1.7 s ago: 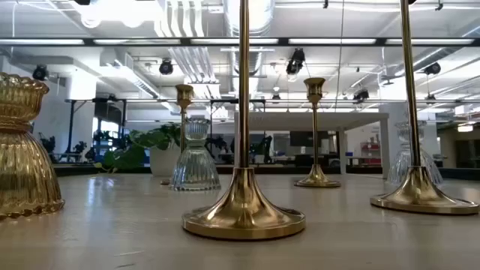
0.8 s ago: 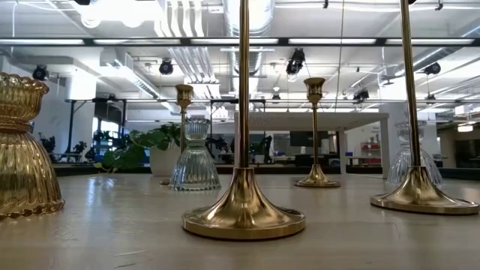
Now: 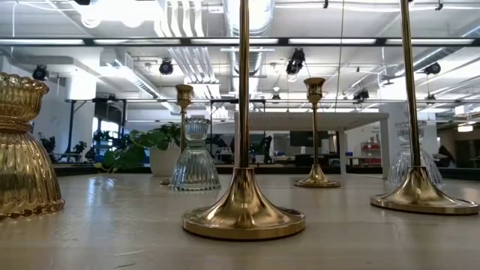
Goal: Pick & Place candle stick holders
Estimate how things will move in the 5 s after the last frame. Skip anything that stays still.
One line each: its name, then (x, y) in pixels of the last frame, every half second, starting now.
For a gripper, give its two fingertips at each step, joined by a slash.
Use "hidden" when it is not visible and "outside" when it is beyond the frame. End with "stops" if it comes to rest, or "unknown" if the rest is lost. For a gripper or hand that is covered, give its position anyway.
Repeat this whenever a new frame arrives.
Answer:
robot's left gripper: outside outside outside outside outside outside (140, 13)/(141, 11) (111, 5)/(111, 5) (124, 31)/(124, 29) (123, 27)/(123, 20) (122, 23)/(122, 16)
robot's right gripper: outside outside outside outside outside outside (379, 4)/(380, 5) (384, 42)/(387, 43) (439, 57)/(442, 58) (428, 77)/(442, 85) (410, 102)/(423, 108)

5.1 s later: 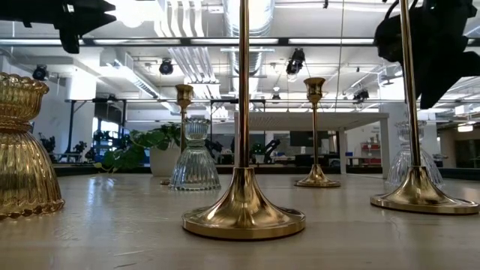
clear ribbed glass candle holder: (414, 157) (414, 157) (416, 157) (416, 154) (389, 94) (347, 66) (320, 80) (300, 100) (295, 106) stops
robot's right gripper: (410, 105)/(423, 111) (413, 120)/(422, 123) (411, 132)/(418, 134) (411, 134)/(413, 135) (395, 72)/(396, 73) (347, 48)/(348, 49) (311, 68)/(311, 69) (297, 87)/(298, 87) (295, 97)/(296, 97) (297, 99)/(297, 99) (299, 99)/(299, 100)

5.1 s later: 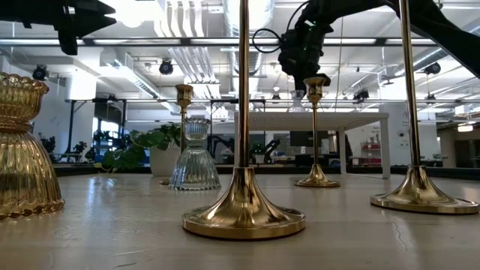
robot's left gripper: (121, 26)/(122, 18) (121, 26)/(122, 18) (121, 26)/(122, 18) (121, 26)/(122, 18) (121, 26)/(122, 18) (121, 25)/(122, 18) (121, 24)/(122, 17) (121, 21)/(121, 13) (123, 19)/(120, 11) (108, 25)/(101, 12) (30, 20)/(18, 8)
robot's right gripper: (299, 99)/(299, 100) (296, 99)/(300, 102) (292, 98)/(300, 102) (294, 82)/(302, 87) (313, 18)/(319, 26) outside outside outside outside (393, 17)/(396, 21) (393, 21)/(396, 25)

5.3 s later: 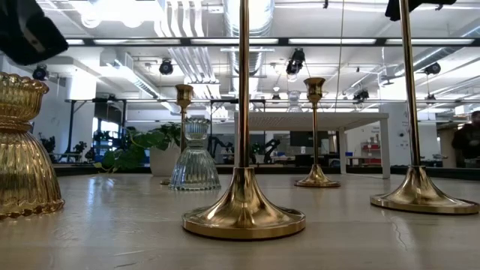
amber ribbed glass candle holder: (21, 150) (21, 150) (21, 150) (24, 149) (31, 146) (37, 143) (82, 55) (166, 22) (245, 6) (261, 6) (263, 5)
robot's left gripper: (11, 29)/outside (26, 50)/outside (39, 76)/(13, 45) (36, 100)/(7, 70) (40, 119)/(20, 101) (53, 100)/(50, 96) (83, 25)/(81, 21) outside outside outside outside
robot's right gripper: (389, 18)/(392, 22) (385, 15)/(388, 19) (385, 15)/(388, 20) (385, 16)/(388, 20) (385, 16)/(388, 20) (386, 16)/(388, 20) (382, 13)/(384, 17) outside outside outside outside/(253, 0)

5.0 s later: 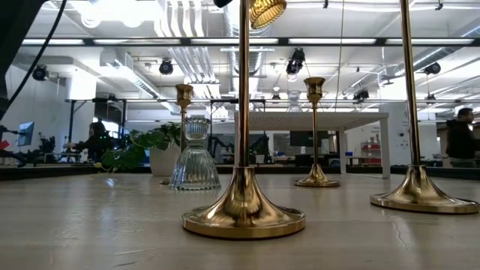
amber ribbed glass candle holder: (263, 5) (265, 4) (292, 2) (320, 3) (328, 33) (325, 71) (322, 89) (323, 99) (319, 103) stops
robot's right gripper: outside/(253, 0) outside/(246, 5) outside outside (314, 31)/(319, 34) (304, 64)/(309, 66) (309, 85)/(314, 86) (306, 91)/(311, 93) (304, 100)/(309, 101) (304, 102)/(311, 103) (304, 98)/(313, 100)

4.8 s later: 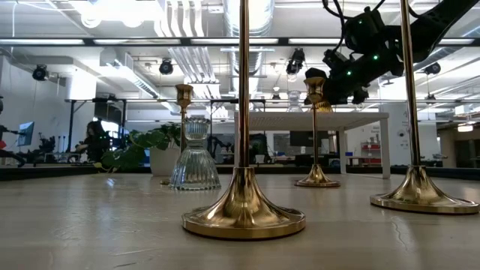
robot's left gripper: outside outside outside outside outside outside (153, 24)/(139, 11) (178, 73)/(162, 67) (180, 104)/(165, 101) (187, 110)/(172, 107) (195, 119)/(182, 119)
robot's right gripper: (304, 103)/(313, 105) (304, 91)/(314, 94) (299, 81)/(314, 85) (313, 43)/(327, 50) outside/(347, 1) outside/(345, 11) (335, 6)/(341, 18) (336, 6)/(342, 17) (339, 1)/(345, 13) stops

